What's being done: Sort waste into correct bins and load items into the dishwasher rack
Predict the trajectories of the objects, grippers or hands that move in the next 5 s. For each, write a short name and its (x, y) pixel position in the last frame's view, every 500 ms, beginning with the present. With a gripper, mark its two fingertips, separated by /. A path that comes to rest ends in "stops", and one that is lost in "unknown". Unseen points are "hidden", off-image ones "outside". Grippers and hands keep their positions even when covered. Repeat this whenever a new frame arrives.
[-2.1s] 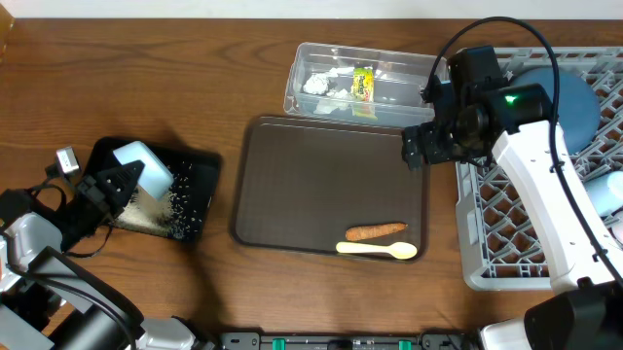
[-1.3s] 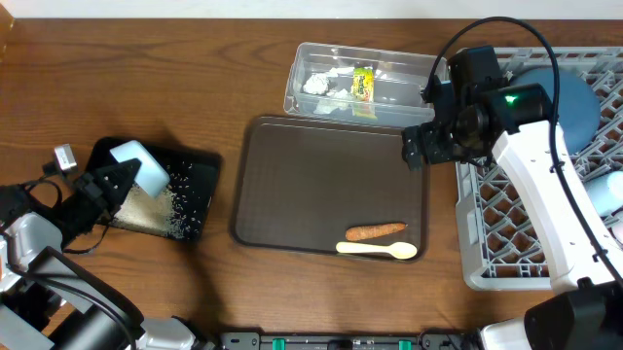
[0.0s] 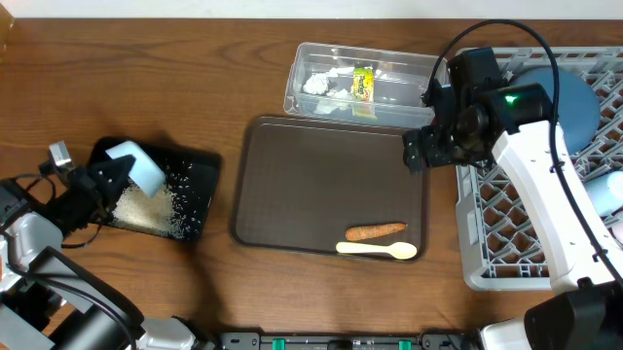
small light blue bowl: (136, 167) (138, 165) (138, 164) (137, 164) (141, 159) (162, 152) (247, 142) (299, 160) (319, 163) (340, 177) (347, 167)
robot's left gripper: (132, 159)/(132, 158) (133, 155)/(133, 155) (131, 155)/(130, 154) (130, 150)/(130, 149) (131, 147)/(131, 147) (148, 142)/(148, 142) (264, 137)/(264, 137) (314, 161)/(314, 161) (334, 170)/(337, 171) (314, 176)/(329, 180) (197, 180)/(226, 172)
robot's right gripper: (406, 158)/(454, 151) (407, 159)/(455, 152) (407, 161)/(455, 153) (407, 162)/(456, 154) (408, 164)/(456, 156) (408, 164)/(456, 156) (408, 165)/(456, 157) (409, 168)/(457, 160) (413, 166)/(463, 160) (408, 148)/(457, 145) (372, 138)/(415, 134)

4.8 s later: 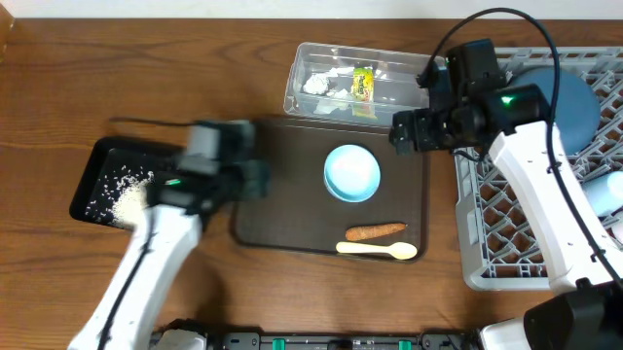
small light blue bowl: (351, 173) (341, 157) (339, 161) (340, 163) (345, 168) (376, 154) (467, 95) hidden hidden hidden hidden
robot's left gripper: (240, 174)/(265, 173) (184, 186)/(212, 175) stops
robot's right gripper: (390, 136)/(436, 133) (366, 161)/(404, 160) (355, 177)/(388, 178) (359, 173)/(383, 174) (374, 176)/(374, 176) (400, 150)/(400, 150) (552, 100)/(552, 100) outside outside outside outside

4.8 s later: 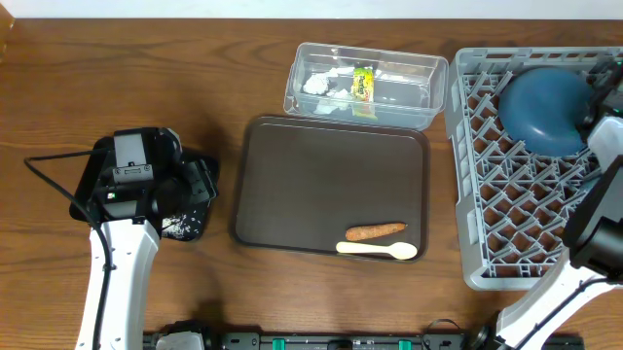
robot's left gripper: (184, 188)/(213, 177) (184, 188)/(213, 177) (184, 188)/(213, 177) (184, 189)/(213, 178) (199, 189)/(228, 181) (283, 175)/(315, 191) (344, 205)/(363, 236) (356, 203)/(375, 233) (365, 210)/(382, 242) (364, 214)/(379, 241) (365, 218)/(372, 230)
robot's right gripper: outside outside outside (501, 131)/(539, 136) (431, 151)/(467, 150) (466, 146)/(506, 151) stops

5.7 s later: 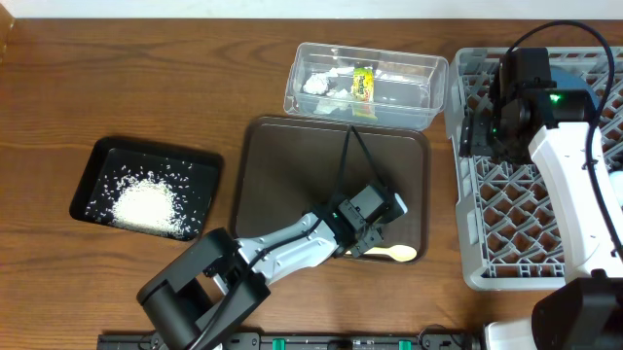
robot's left gripper: (366, 220)/(370, 227) (303, 181)/(309, 186) (185, 157)/(194, 156) (123, 177)/(130, 173) (122, 185)/(129, 180) (116, 183)/(130, 172) (120, 176)/(144, 158) (143, 218)/(171, 191) stops
robot's right gripper: (466, 147)/(507, 152) (466, 148)/(507, 153) (466, 148)/(507, 153) (466, 147)/(507, 153) (466, 147)/(507, 153) (466, 149)/(507, 154) (416, 159)/(456, 153) (380, 220)/(402, 190) (380, 246)/(400, 215) (381, 257)/(399, 225) (379, 255)/(398, 224)

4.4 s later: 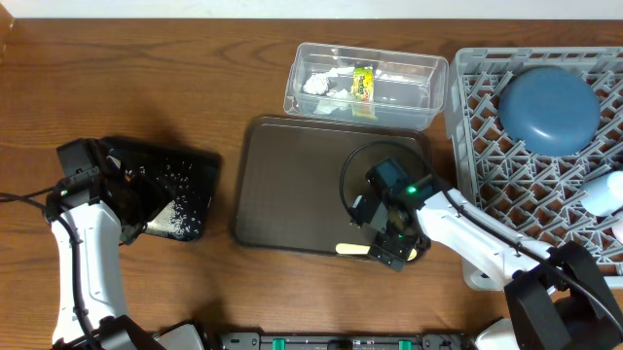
pale yellow spoon: (378, 251) (378, 251) (377, 253) (377, 249) (379, 241) (382, 231) (382, 231) (394, 215) (424, 183) (458, 164) (478, 176)
robot's right gripper: (381, 259)/(400, 226) (380, 255)/(398, 224) (377, 252)/(396, 221) (380, 251)/(396, 224) (383, 241)/(390, 230) (386, 237)/(388, 234) (386, 235)/(387, 234) (377, 216)/(377, 215) (395, 183)/(396, 182) (467, 169)/(468, 169) (486, 193)/(487, 193)

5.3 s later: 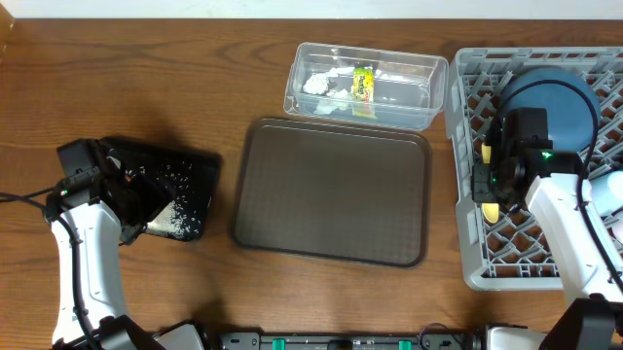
pale yellow spoon: (489, 183) (474, 174) (461, 168) (462, 171) (462, 174) (463, 175) (463, 175) (464, 177) stops
robot's left gripper: (143, 219)/(172, 191) (142, 212)/(173, 186) (167, 185)/(205, 172) (162, 188)/(201, 175) (161, 187)/(201, 175) (161, 187)/(201, 175) (161, 187)/(201, 175) (161, 187)/(201, 175) (161, 186)/(201, 174) (175, 161)/(218, 156) (166, 191)/(212, 187)
robot's right gripper: (489, 190)/(491, 190) (473, 188)/(523, 191) (457, 185)/(506, 188) (465, 191)/(515, 197) (442, 158)/(486, 160) (425, 185)/(462, 187) (417, 190)/(453, 191) (413, 203)/(449, 205) (412, 192)/(449, 192) (439, 141)/(487, 139) (480, 142)/(534, 152)

